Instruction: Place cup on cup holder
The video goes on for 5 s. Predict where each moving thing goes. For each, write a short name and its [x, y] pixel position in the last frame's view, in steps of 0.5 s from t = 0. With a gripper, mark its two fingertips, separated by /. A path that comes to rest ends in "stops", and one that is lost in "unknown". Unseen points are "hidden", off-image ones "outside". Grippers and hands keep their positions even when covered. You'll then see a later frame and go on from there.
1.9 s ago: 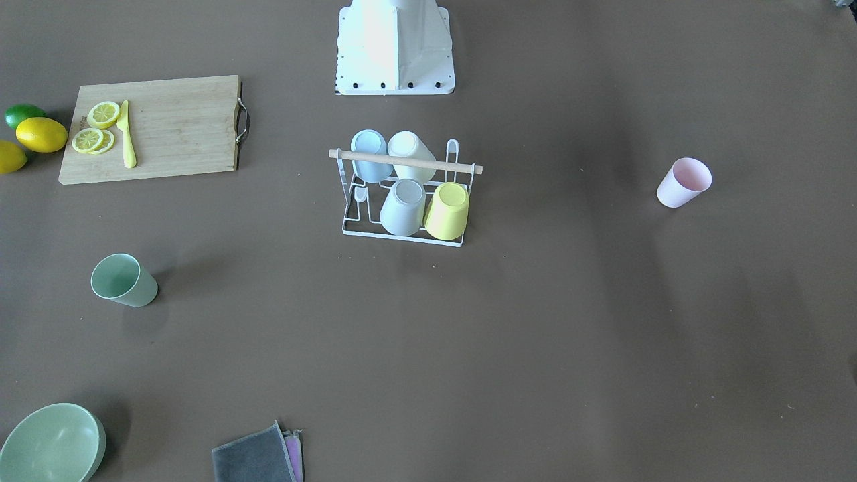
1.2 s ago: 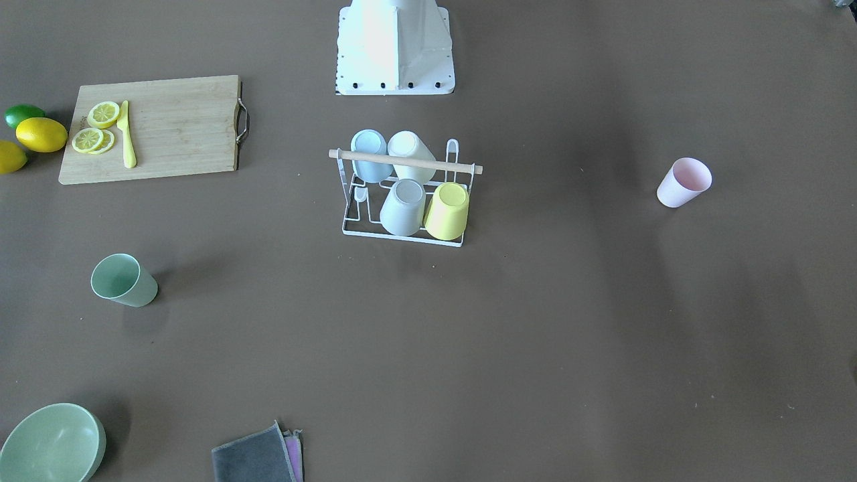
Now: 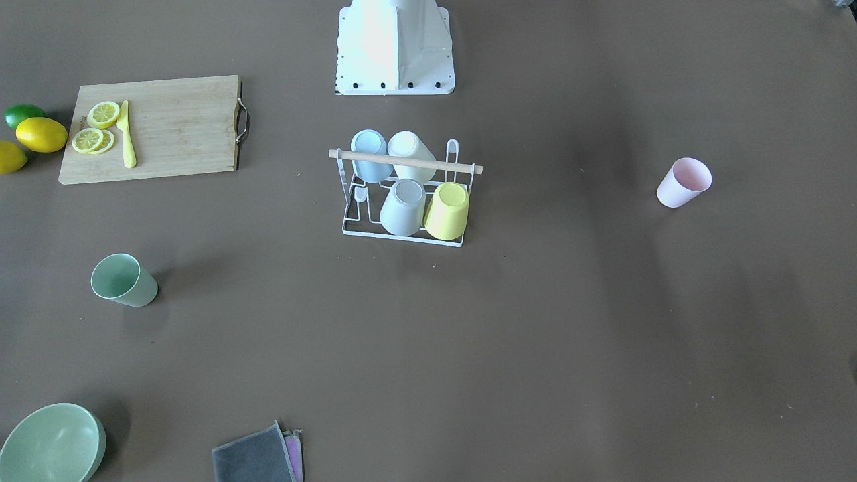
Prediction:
robot's left gripper: outside outside outside outside outside/[839, 194] [829, 202]/[773, 196] [776, 194]/[721, 187] [749, 197]/[696, 189] [711, 204]/[665, 185] [708, 211]/[663, 190] [709, 212]/[665, 191]
robot's right gripper: outside outside outside outside outside outside outside outside outside outside [63, 259]/[1, 275]

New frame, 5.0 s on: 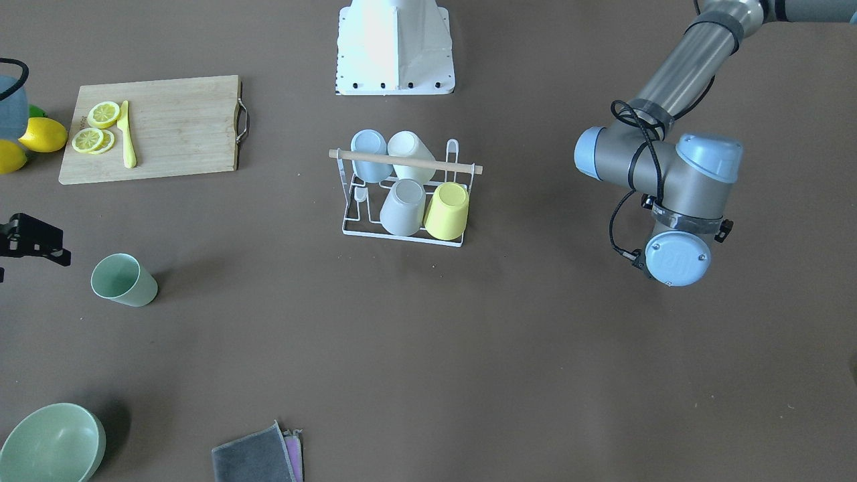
pink cup: hidden hidden [684, 182] [684, 182] [684, 182] [697, 191] [692, 193] [649, 175] [605, 157] [569, 136] [546, 109]
robot's left gripper: [709, 212]/[665, 191] [705, 210]/[665, 188] [703, 205]/[665, 183] [709, 198]/[671, 177] [711, 191]/[677, 173] [736, 195]/[702, 179] [710, 207]/[682, 189] [674, 189]/[651, 164] [627, 185]/[602, 157] [580, 139]/[554, 109] [554, 106]/[527, 77]
robot's right gripper: [65, 260]/[3, 275] [136, 282]/[77, 300] [198, 282]/[144, 301] [182, 290]/[129, 317] [176, 302]/[122, 328] [183, 299]/[131, 324] [197, 285]/[149, 310] [187, 280]/[144, 313] [177, 276]/[137, 312] [172, 267]/[135, 303] [160, 267]/[124, 305]

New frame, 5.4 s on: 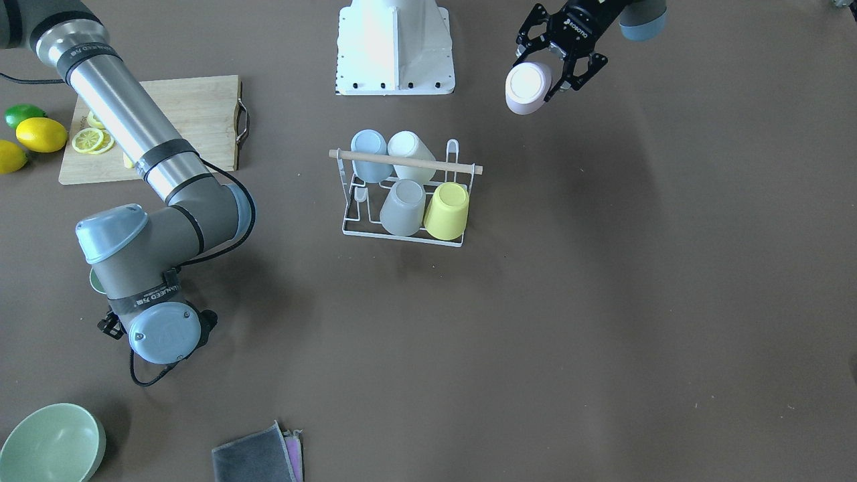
pink cup: [528, 87] [503, 84] [489, 103] [475, 122] [464, 134] [458, 138] [454, 142] [453, 148] [453, 154] stops
mint green cup: [123, 280] [119, 276] hidden hidden hidden hidden [139, 223] [196, 187] [253, 150] [311, 127] [359, 132]
robot's left gripper: [543, 96]/[512, 72] [517, 87]/[485, 65] [490, 106]/[457, 85] [485, 131]/[452, 111] [483, 142]/[449, 124] [477, 146]/[444, 128] [469, 148]/[437, 130] [478, 146]/[434, 121] [502, 135]/[456, 109] [565, 144]/[522, 116] [666, 177]/[619, 152]
robot's right gripper: [155, 266]/[120, 305] [152, 263]/[121, 300] [127, 267]/[105, 297] [110, 274]/[84, 306] [119, 280]/[91, 318] [133, 247]/[101, 287] [174, 198]/[140, 236] [229, 170]/[197, 209] [301, 129]/[276, 170] [364, 109]/[343, 150] [396, 123]/[376, 162]

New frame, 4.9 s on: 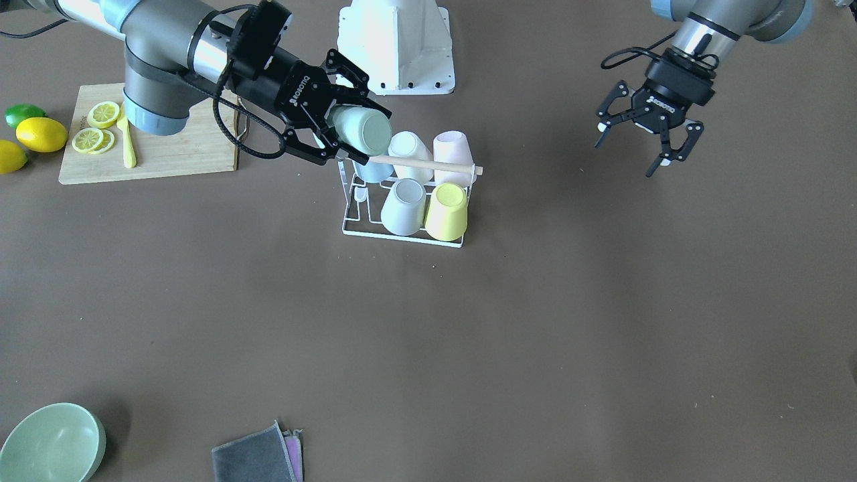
mint green cup: [358, 130] [365, 139] [372, 148] [370, 162] [369, 175] [371, 185] [370, 187] [366, 184] [363, 184] [360, 196] [359, 205]
robot's left gripper: [640, 174]/[594, 147] [737, 166]/[688, 155] [823, 145]/[773, 154] outside outside outside outside outside outside stops
robot's right gripper: [390, 120]/[369, 160] [411, 123]/[392, 159] [404, 139]/[385, 175] [401, 158]/[380, 194] [396, 170]/[376, 205] [402, 182]/[382, 217] [397, 179]/[378, 214] [394, 180]/[376, 214] [389, 173]/[372, 208] [389, 167]/[371, 205] [383, 151]/[359, 203]

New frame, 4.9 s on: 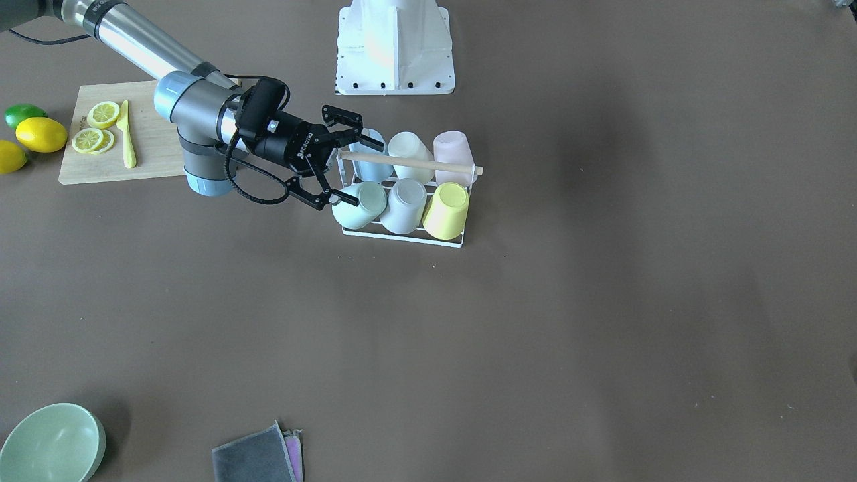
robot's right gripper: [385, 151]/[361, 202] [381, 159]/[354, 212] [364, 147]/[330, 202] [325, 159]/[278, 211] [236, 197]/[170, 232] [129, 232]/[59, 242] [18, 210]/outside outside outside outside outside

